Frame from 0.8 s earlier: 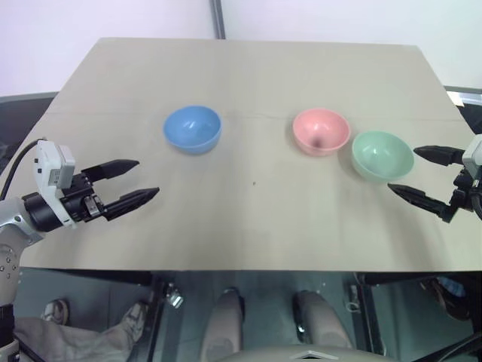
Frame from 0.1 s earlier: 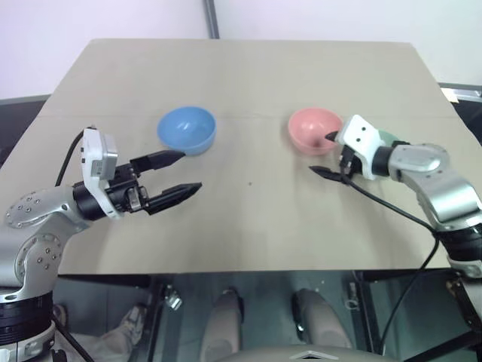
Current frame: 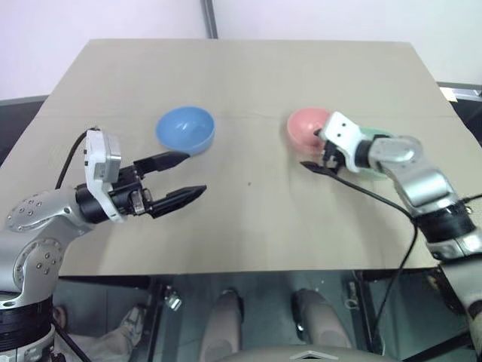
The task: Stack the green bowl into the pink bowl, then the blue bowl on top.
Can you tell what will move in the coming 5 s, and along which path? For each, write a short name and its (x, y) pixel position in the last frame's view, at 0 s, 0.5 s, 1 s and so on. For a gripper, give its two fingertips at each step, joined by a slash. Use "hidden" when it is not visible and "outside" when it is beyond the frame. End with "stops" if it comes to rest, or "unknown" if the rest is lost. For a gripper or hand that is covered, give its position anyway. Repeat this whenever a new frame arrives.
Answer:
pink bowl: (317, 132) (305, 130) (288, 130) (270, 147) (252, 163) (249, 167) stops
green bowl: (380, 155) (380, 155) (380, 155) (380, 155) (380, 155) (346, 157) (290, 161) (243, 164) (248, 163) stops
blue bowl: (189, 130) (189, 130) (189, 130) (189, 130) (189, 130) (189, 130) (189, 130) (189, 130) (189, 130) (189, 130) (228, 113)
left gripper: (190, 155)/(207, 187) (181, 170)/(201, 201) (178, 171)/(198, 201) (176, 169)/(196, 199) (175, 167)/(195, 197) (179, 171)/(194, 204) (170, 171)/(187, 202) (159, 169)/(179, 198) (153, 137)/(174, 163) (184, 137)/(197, 156) (224, 133)/(235, 148)
right gripper: (313, 133)/(300, 162) (300, 142)/(289, 155) (283, 148)/(272, 159) (301, 142)/(288, 162) (319, 137)/(305, 165) (318, 145)/(305, 170) (275, 154)/(267, 175) (241, 152)/(233, 181) (270, 140)/(256, 183) (296, 132)/(277, 171) (321, 124)/(296, 160)

